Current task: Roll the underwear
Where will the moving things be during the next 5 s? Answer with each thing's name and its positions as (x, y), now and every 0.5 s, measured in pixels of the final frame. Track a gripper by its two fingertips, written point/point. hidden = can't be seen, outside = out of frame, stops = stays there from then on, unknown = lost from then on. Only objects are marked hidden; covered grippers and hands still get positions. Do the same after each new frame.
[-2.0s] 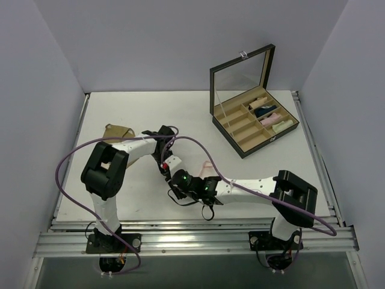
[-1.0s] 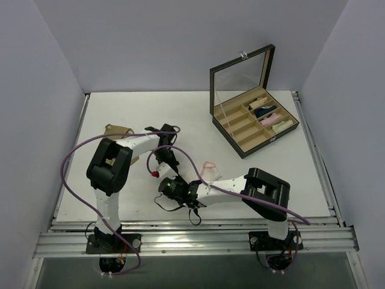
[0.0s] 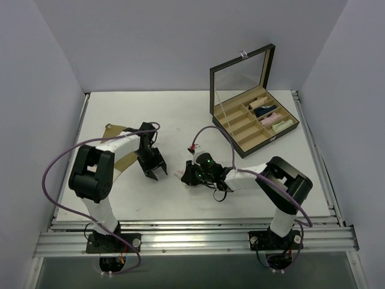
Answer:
white underwear with pink trim: (196, 175) (197, 174) (197, 175) (197, 177) (196, 179) (196, 183) (195, 183) (195, 184) (195, 185) (193, 187) (188, 190)
robot's left gripper: (157, 180)/(167, 174) (165, 177)/(175, 170) (173, 178)/(182, 173) (183, 178)/(185, 177) (182, 183)/(183, 183) (178, 186)/(180, 185) (170, 186)/(177, 183) (168, 184)/(177, 179) (169, 188)/(178, 184) (176, 188)/(179, 186) (172, 188)/(174, 188)
robot's right gripper: (183, 181)/(183, 181) (182, 182)/(183, 182) (184, 183)/(184, 183) (185, 183)/(189, 182) (180, 190)/(185, 187) (180, 197)/(185, 193) (183, 197)/(183, 197) (181, 199)/(181, 199) (180, 199)/(180, 199) (178, 199)/(179, 199) (179, 199)/(187, 197)

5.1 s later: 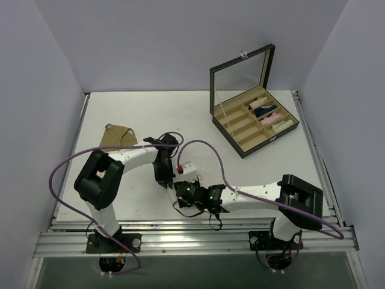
robot's left gripper: (169, 189)/(171, 188) (165, 191)/(167, 190) (163, 192)/(166, 191) (152, 185)/(162, 181) (163, 188)/(173, 183) (169, 191)/(177, 186) (174, 187)/(176, 186) (170, 187)/(172, 186) (169, 188)/(171, 187) (169, 188)/(171, 188) (161, 180)/(171, 176)
robot's right gripper: (179, 199)/(186, 196) (165, 201)/(172, 196) (167, 201)/(167, 201) (178, 200)/(178, 200) (176, 198)/(177, 198) (176, 199)/(176, 198) (179, 191)/(186, 190) (173, 198)/(180, 194) (165, 197)/(172, 192) (169, 194)/(170, 194) (183, 193)/(184, 193)

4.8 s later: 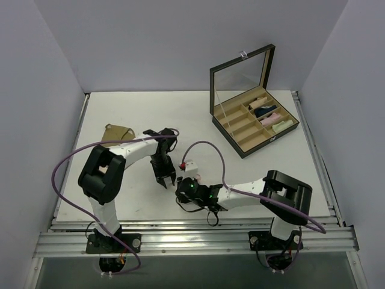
robot's left gripper: (166, 187)/(173, 185) (164, 183)/(175, 178) (174, 183)/(184, 178) (182, 184)/(185, 183) (172, 187)/(175, 187) (170, 188)/(173, 187) (170, 188)/(172, 187) (157, 180)/(167, 176) (169, 181)/(178, 177) (172, 186)/(181, 182) (179, 187)/(181, 186)
robot's right gripper: (178, 194)/(179, 193) (185, 192)/(186, 192) (181, 191)/(182, 191) (182, 187)/(187, 187) (175, 190)/(183, 186) (167, 194)/(174, 190) (171, 193)/(171, 193) (180, 196)/(181, 195) (180, 194)/(181, 194) (180, 194)/(181, 194) (183, 191)/(188, 190)

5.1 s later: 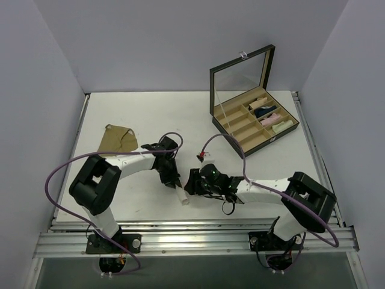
white underwear with pink trim: (183, 193) (181, 192) (181, 191) (182, 191) (184, 191) (184, 190) (177, 185) stops
robot's left gripper: (178, 187)/(181, 186) (174, 188)/(177, 187) (171, 189)/(174, 188) (169, 190)/(174, 188) (158, 177)/(166, 172) (165, 183)/(174, 178) (162, 185)/(172, 180) (166, 182)/(170, 180) (167, 182)/(169, 181) (166, 184)/(168, 183) (157, 180)/(164, 176)
robot's right gripper: (185, 189)/(191, 188) (176, 194)/(184, 190) (168, 197)/(175, 192) (174, 197)/(175, 196) (178, 196)/(179, 195) (180, 193)/(181, 193) (173, 187)/(174, 186) (172, 186)/(173, 186) (173, 189)/(180, 185) (169, 192)/(175, 186) (180, 190)/(182, 189)

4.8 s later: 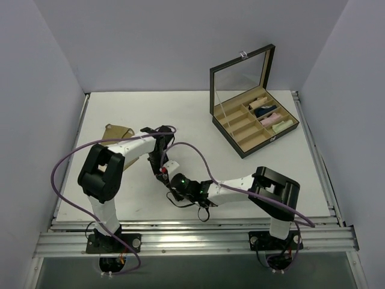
white underwear with pink trim: (175, 184) (180, 184) (182, 184) (182, 183) (182, 185) (182, 188) (183, 191) (184, 192) (185, 193) (186, 193) (188, 194)
robot's left gripper: (165, 183)/(169, 182) (157, 181)/(167, 176) (169, 179)/(178, 174) (177, 179)/(180, 178) (177, 185)/(179, 184) (174, 187)/(177, 187) (159, 181)/(165, 178) (174, 182)/(181, 179) (175, 190)/(182, 187) (181, 192)/(185, 191) (184, 193)/(188, 192)
robot's right gripper: (173, 191)/(174, 189) (180, 190)/(182, 190) (179, 191)/(180, 190) (178, 191)/(183, 188) (173, 190)/(180, 183) (176, 200)/(180, 195) (185, 200)/(186, 199) (184, 198)/(185, 197) (182, 197)/(183, 196) (182, 199)/(188, 197) (188, 194)/(197, 190)

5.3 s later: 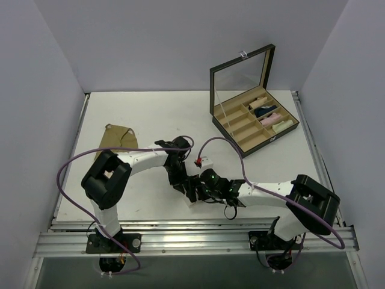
white underwear with pink trim: (189, 195) (192, 190) (197, 183) (240, 118) (245, 135) (250, 140) (251, 141) (252, 141) (253, 141) hidden (253, 141)
olive underwear with cream waistband: (117, 154) (117, 154) (117, 154) (117, 154) (117, 154) (117, 154) (117, 154) (117, 154) (117, 154) (141, 162) (173, 166)
robot's left gripper: (185, 193)/(188, 192) (185, 192)/(188, 191) (165, 168)/(171, 165) (164, 172)/(170, 169) (163, 174)/(169, 170) (162, 173)/(168, 170) (160, 173)/(166, 171) (137, 147)/(143, 143) (112, 159)/(117, 156) (146, 164)/(151, 163) (162, 161)/(168, 159)
robot's right gripper: (187, 196)/(198, 191) (189, 197)/(190, 197) (198, 183)/(200, 183) (242, 117)/(243, 117) (240, 132)/(242, 133) (251, 137)/(252, 138) (251, 144)/(252, 145) (249, 142)/(253, 144) (248, 133)/(257, 136) (218, 143)/(228, 144) (200, 159)/(209, 161)

